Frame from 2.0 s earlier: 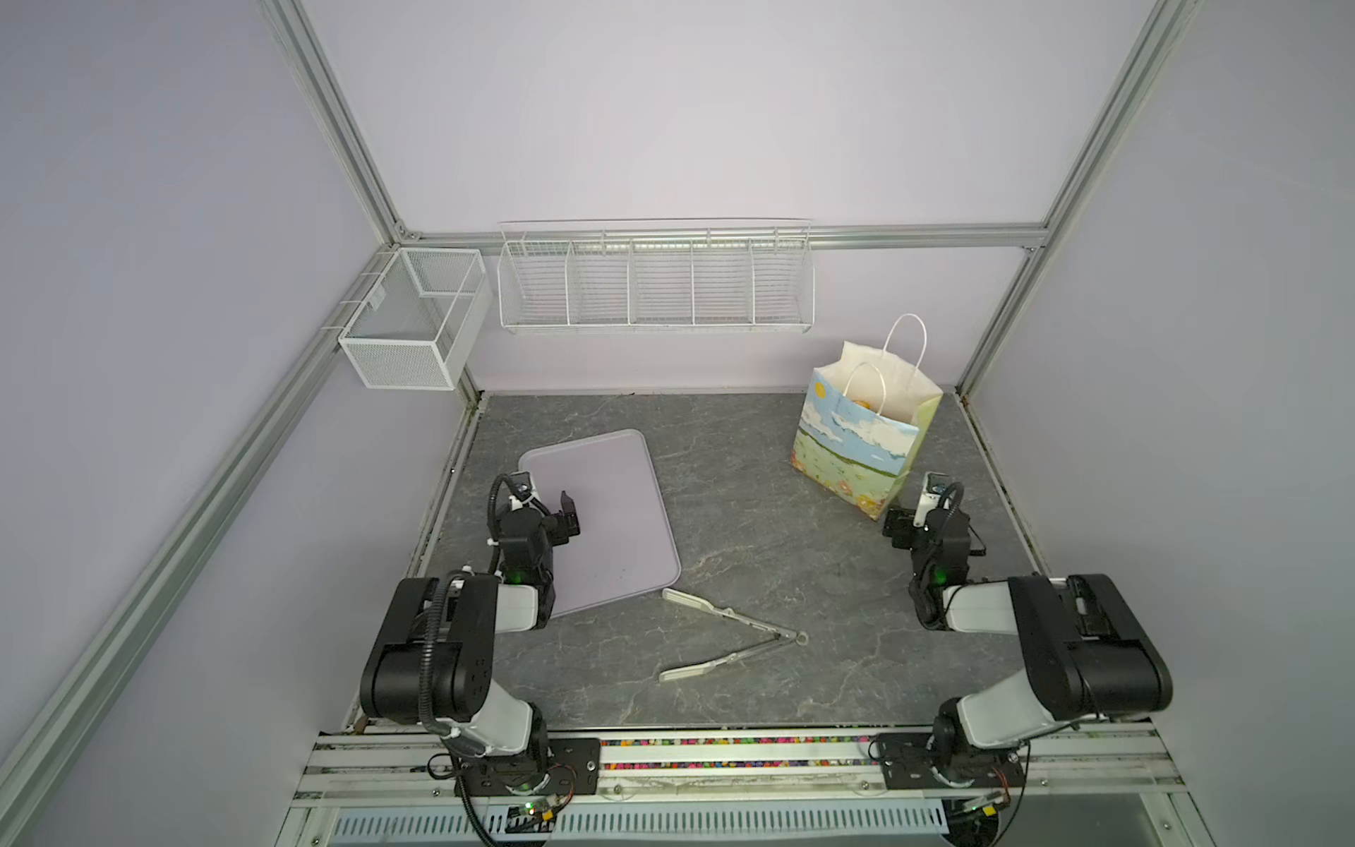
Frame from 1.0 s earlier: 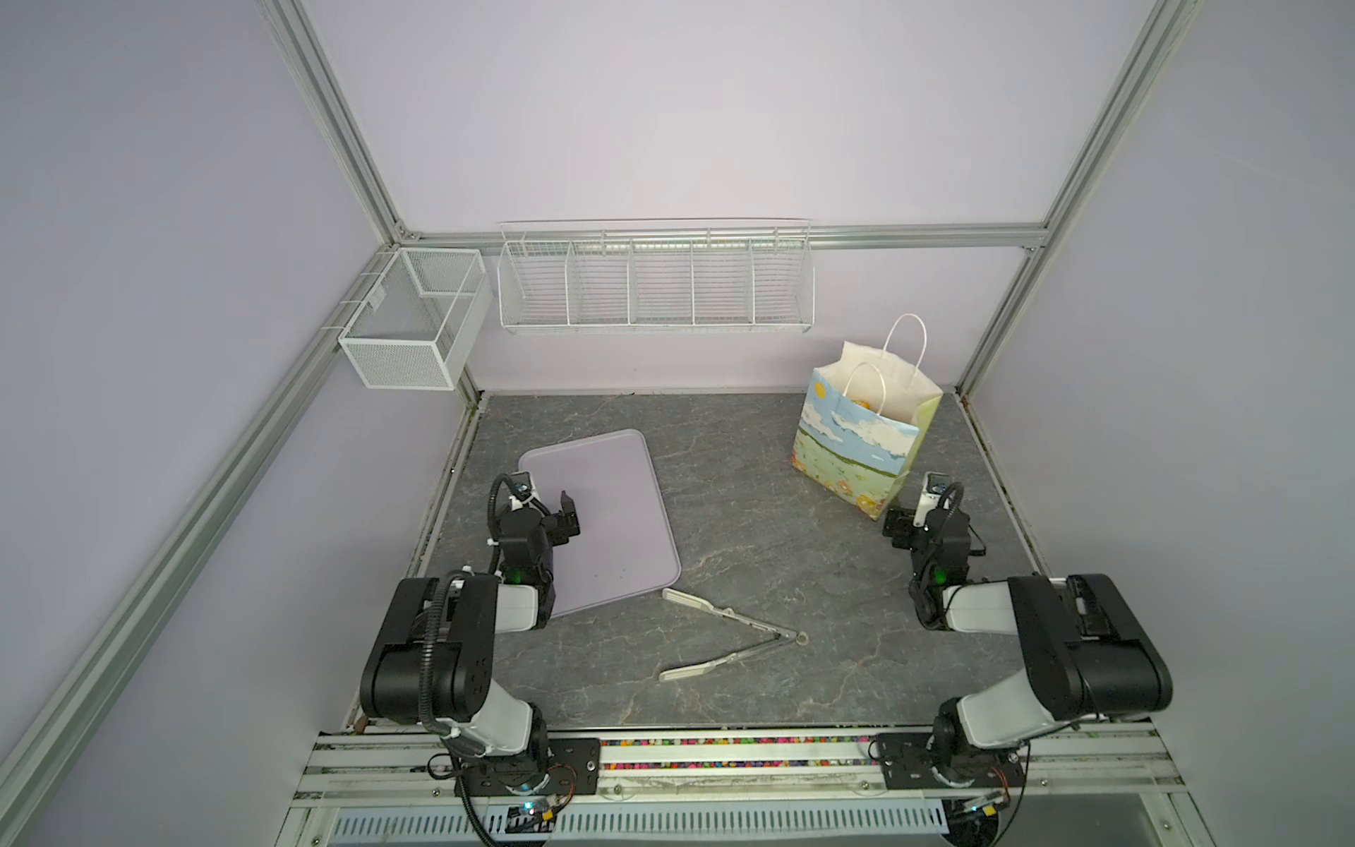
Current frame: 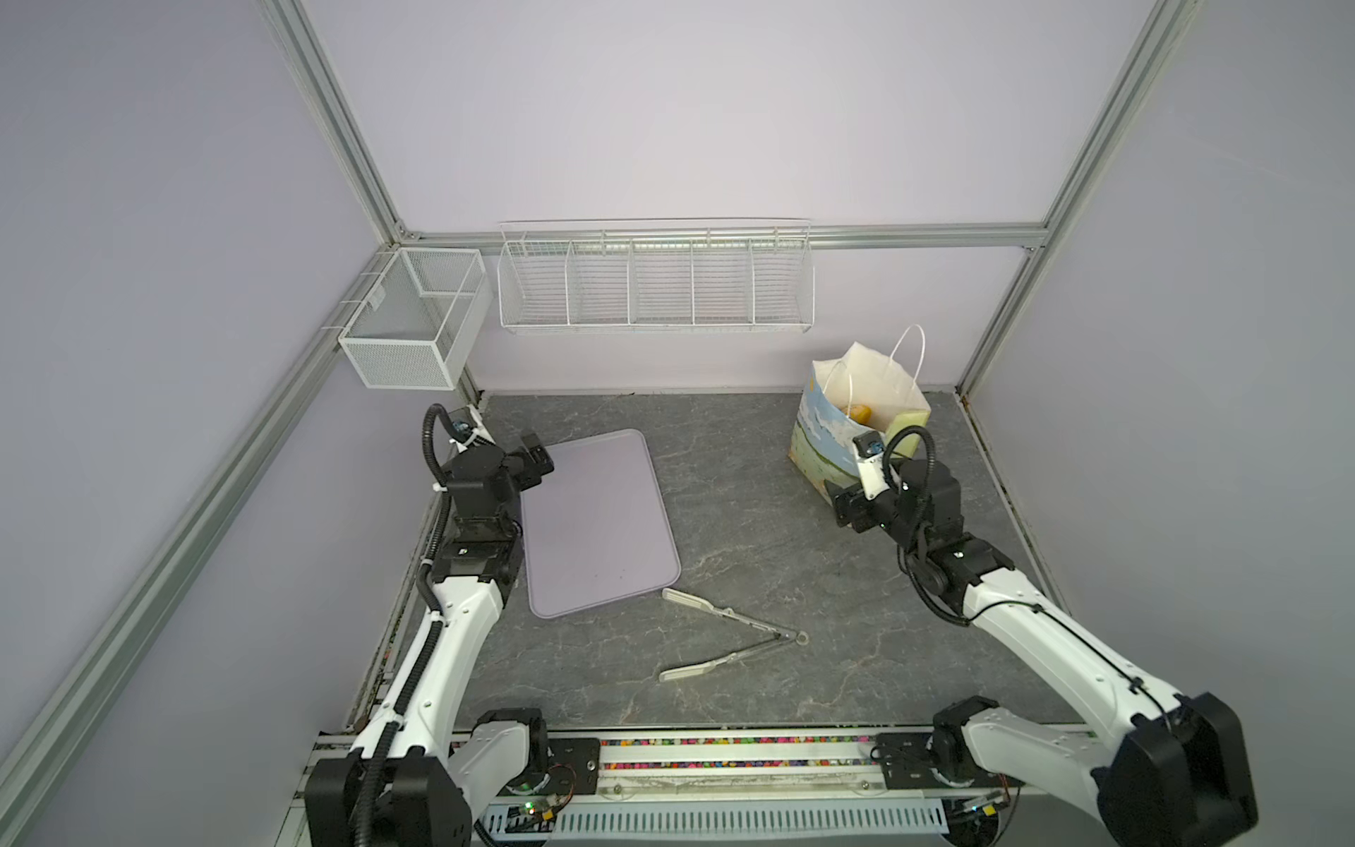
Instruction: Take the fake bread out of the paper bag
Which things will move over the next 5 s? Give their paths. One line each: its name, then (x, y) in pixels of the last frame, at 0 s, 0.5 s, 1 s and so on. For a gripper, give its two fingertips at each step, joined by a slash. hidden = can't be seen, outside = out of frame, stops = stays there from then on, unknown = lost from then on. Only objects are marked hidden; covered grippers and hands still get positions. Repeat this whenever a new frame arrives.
metal tongs with cream tips: (726, 635) (726, 635) (726, 635) (726, 635) (726, 635) (727, 633) (730, 623) (741, 583) (750, 559) (747, 551) (735, 543)
left gripper: (498, 438)/(533, 432) (538, 472)/(563, 464) (555, 492)/(580, 488) (555, 496)/(580, 492) (556, 499)/(582, 495) (558, 500)/(584, 497) (562, 502)/(591, 496) (630, 506)/(655, 498) (692, 507)/(709, 497) (704, 502)/(716, 494) (711, 497)/(719, 494)
right gripper: (830, 491)/(853, 510) (779, 616)/(781, 650) (751, 635)/(749, 673) (741, 632)/(737, 673) (743, 626)/(739, 672) (741, 624)/(738, 663) (750, 623)/(746, 645) (759, 595)/(751, 614) (764, 573)/(753, 592) (762, 559)/(749, 582) (757, 534)/(742, 566)

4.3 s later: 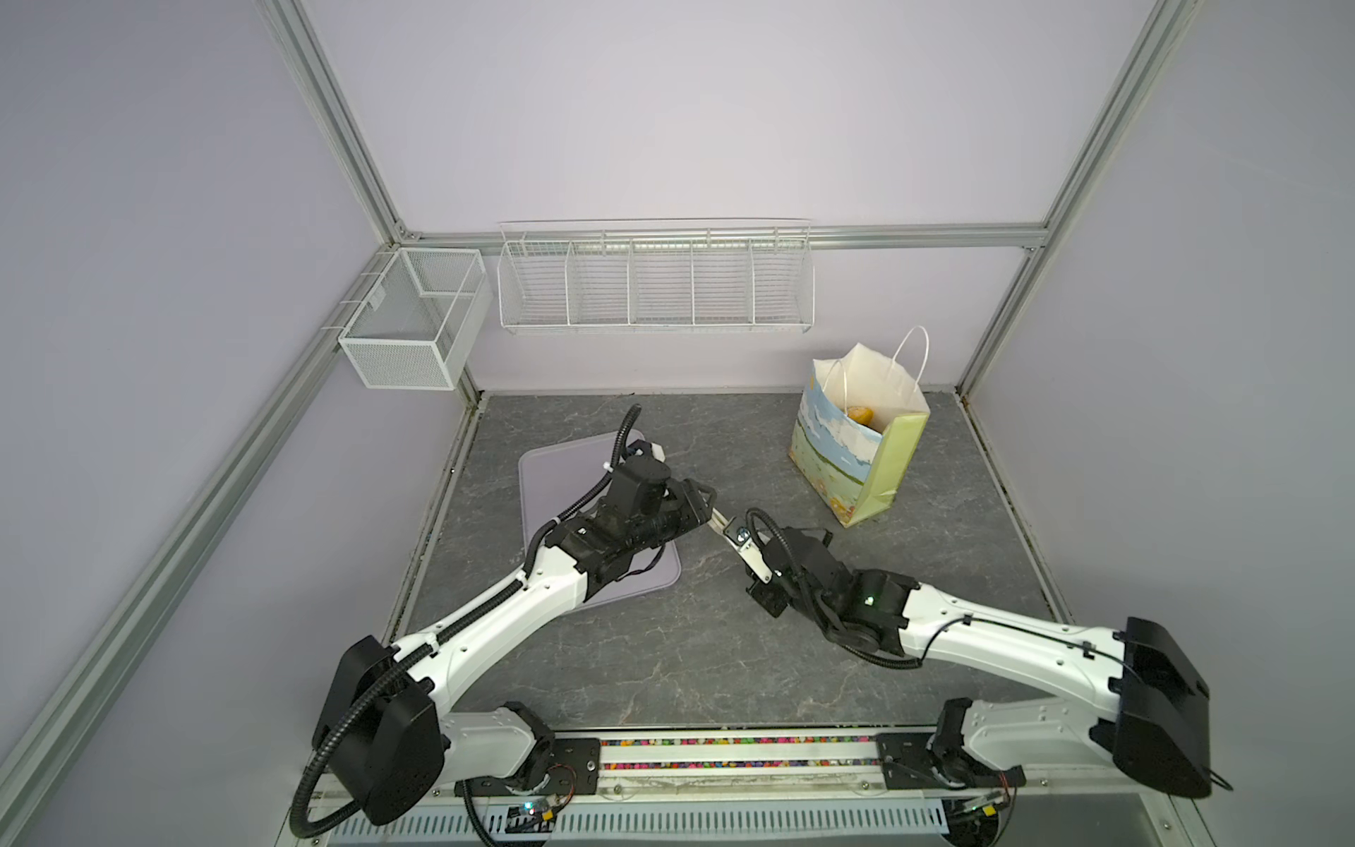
metal tongs with cream tips: (752, 555) (740, 546) (727, 538) (718, 528) (721, 511) (724, 495) (723, 488) (721, 485) (703, 486) (673, 492) (663, 503)
left gripper: (701, 504)/(716, 493) (708, 499)/(718, 494) (716, 493)/(720, 495) (719, 489)/(722, 499) (703, 491)/(720, 517) (687, 493)/(718, 534) (698, 502)/(723, 533) (714, 509)/(728, 526) (702, 509)/(714, 520) (665, 511)/(685, 521) (651, 516)/(670, 525)
right gripper: (764, 570)/(752, 589) (759, 544)/(745, 573) (754, 518)/(738, 557) (749, 494)/(733, 537) (745, 477)/(737, 504) (742, 461)/(740, 470) (737, 455)/(737, 461) (732, 453)/(733, 460) (799, 414)/(802, 435) (903, 359)/(908, 395) (901, 366)/(901, 397)

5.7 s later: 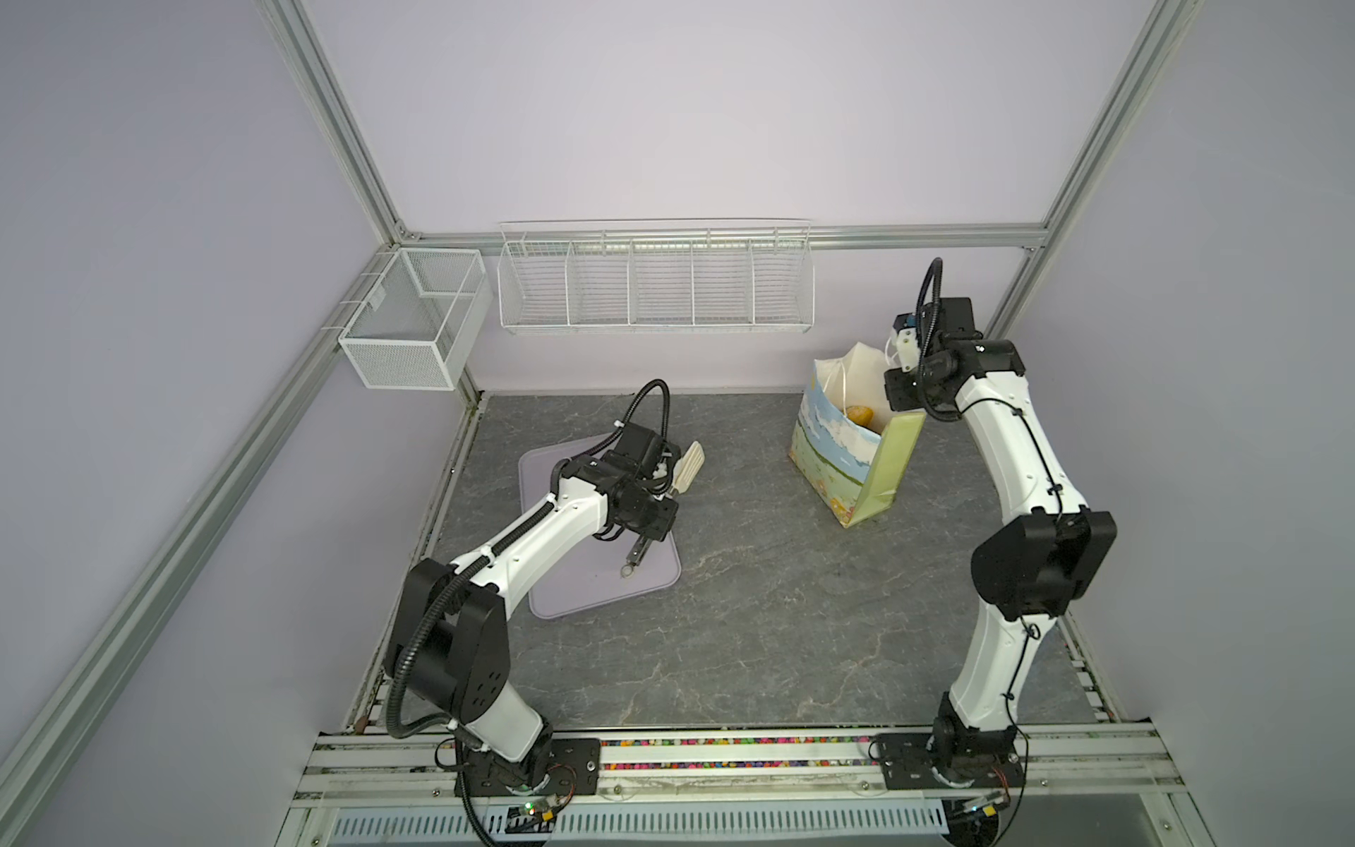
printed paper bag: (857, 436) (834, 432) (784, 465) (769, 484) (769, 490) stops
metal tongs with cream tips: (665, 504) (656, 508) (638, 513) (635, 526) (674, 555) (697, 545) (706, 540) (708, 537) (698, 541) (670, 543) (621, 530)
round bread bun: hidden (841, 443) hidden (763, 504) (757, 513) (761, 517) (757, 517) (760, 518) (757, 512) (735, 498) (670, 476)
oval bread loaf: (860, 423) (828, 426) (776, 451) (753, 482) (749, 490) stops
left gripper: (652, 512)/(671, 521) (644, 517)/(665, 525) (624, 521)/(645, 531) (617, 534)/(639, 546) (661, 554)/(678, 570) (684, 547)/(701, 564) (693, 541)/(711, 558) (697, 539)/(713, 555) (683, 544)/(698, 559) (652, 550)/(668, 565) (603, 539)/(625, 551)
right gripper: (889, 379)/(891, 404) (838, 392)/(845, 400) (782, 431)/(789, 440) (760, 453)/(766, 461) (767, 461)/(773, 469) stops

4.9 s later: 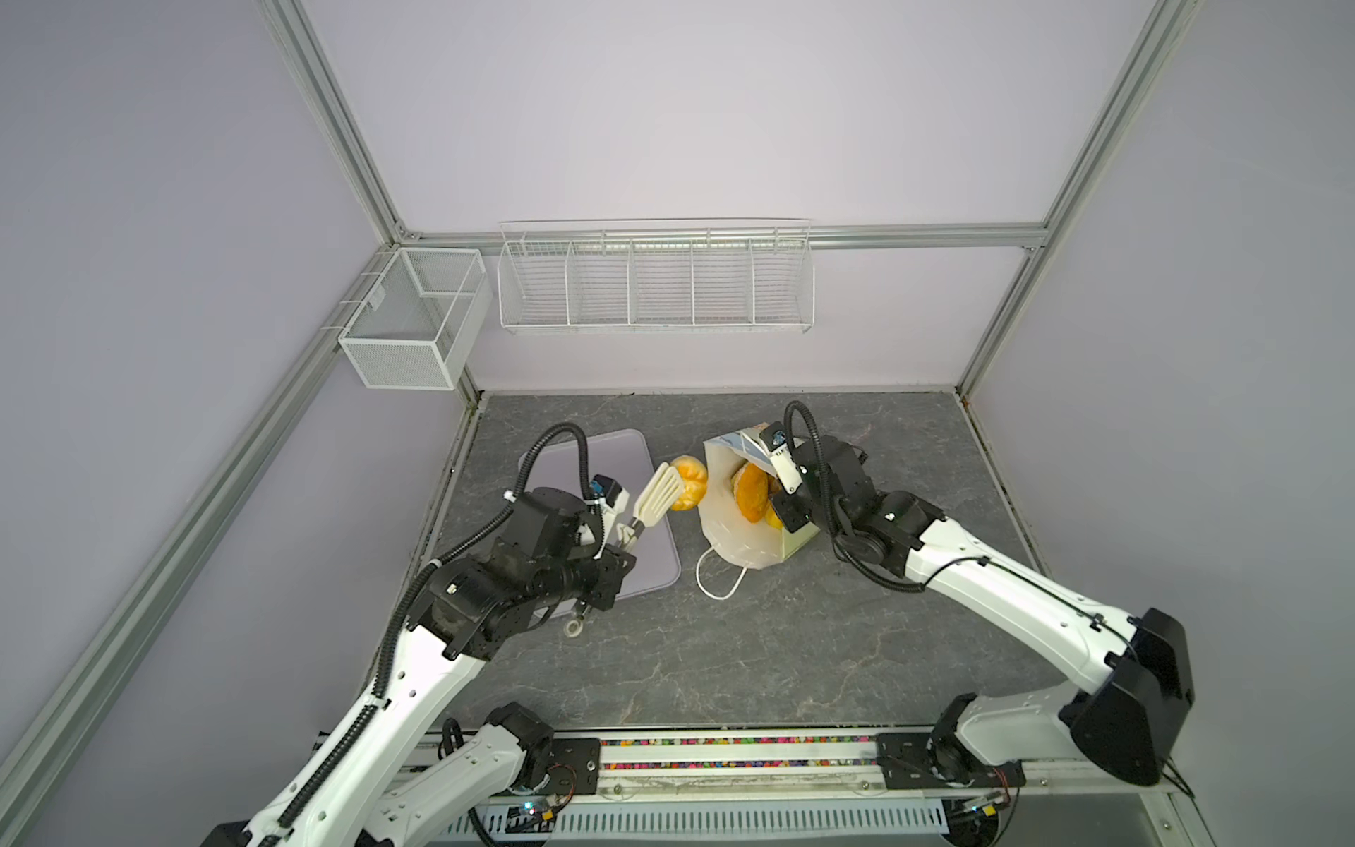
metal tongs with cream tips: (629, 540) (591, 491) (596, 478) (599, 471) (597, 470) (609, 482) (648, 521) (683, 554) (699, 561) (715, 552) (723, 538)
round bread bun: (684, 483) (616, 451) stops
left gripper: (610, 548)/(631, 561) (578, 502)/(599, 510) (585, 485)/(606, 493) (589, 474)/(611, 483) (584, 472)/(608, 480) (594, 485)/(619, 494) (633, 526)/(657, 537) (668, 560)/(692, 573) (685, 567)/(710, 578) (701, 556)/(726, 567) (709, 540)/(735, 553)
right gripper: (769, 462)/(775, 470) (769, 462)/(775, 470) (770, 466)/(776, 474) (771, 469)/(778, 477) (773, 470)/(779, 479) (775, 472)/(781, 480) (781, 477)/(787, 485) stops

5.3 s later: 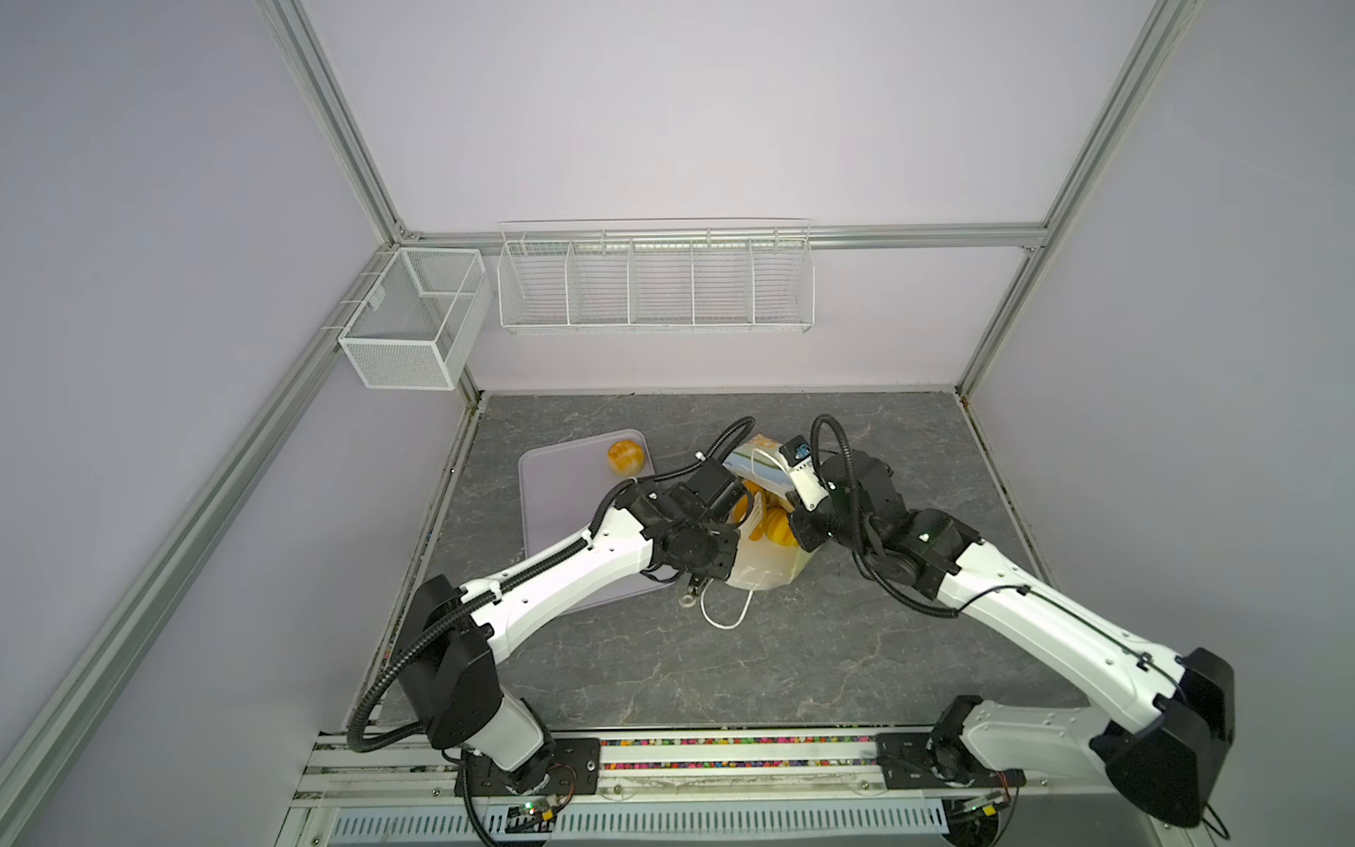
metal tongs with cream tips: (722, 536) (730, 519) (718, 518) (705, 517) (644, 504) (562, 483) (594, 479) (615, 502) (631, 521) (644, 526) (644, 524)
oval bread loaf: (749, 510) (756, 504) (752, 498) (749, 492) (685, 474) hidden hidden hidden hidden hidden hidden
ridged croissant: (773, 504) (779, 504) (772, 496) (765, 489) (757, 481) stops
left gripper: (709, 538)/(735, 551) (720, 521)/(743, 534) (703, 524)/(724, 536) (686, 528)/(705, 539) (627, 517)/(646, 526) (551, 492)/(574, 499) (582, 482)/(604, 490) (603, 506)/(624, 515) (620, 528)/(643, 535) (631, 532)/(659, 539) (630, 532)/(661, 539)
right gripper: (788, 479)/(794, 487) (794, 479)/(800, 487) (784, 469)/(791, 478) (775, 460)/(781, 468) (770, 454)/(776, 462) (770, 454)/(776, 463) (774, 464)/(780, 473) stops

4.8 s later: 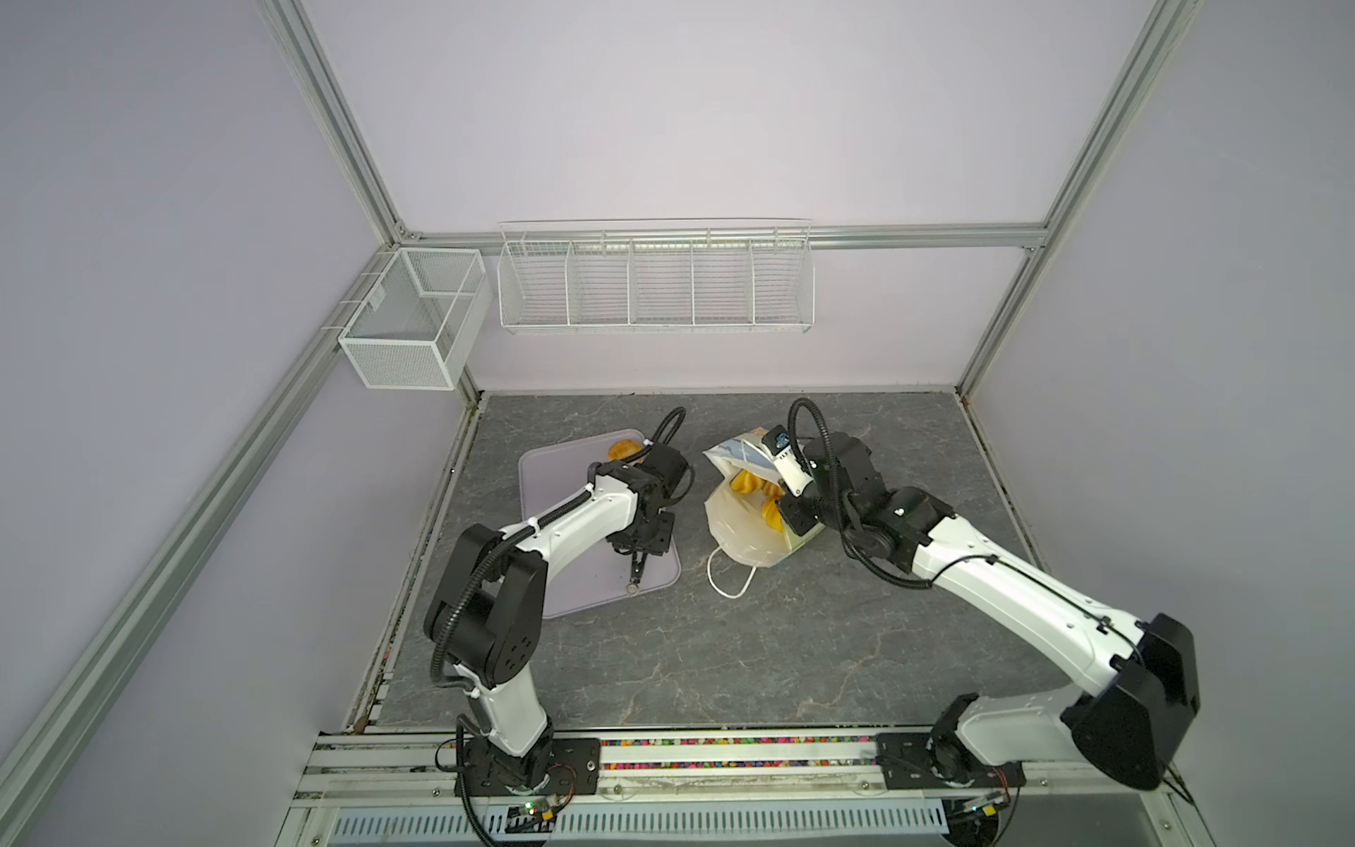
metal tongs with cream tips: (648, 527) (637, 519) (627, 511) (653, 523) (706, 543) (748, 535) (758, 525) stops
left gripper: (635, 534)/(667, 540) (621, 530)/(651, 538) (608, 527)/(636, 535) (630, 538)/(656, 550) (689, 547)/(714, 562) (731, 538)/(754, 553) (744, 528)/(765, 543) stops

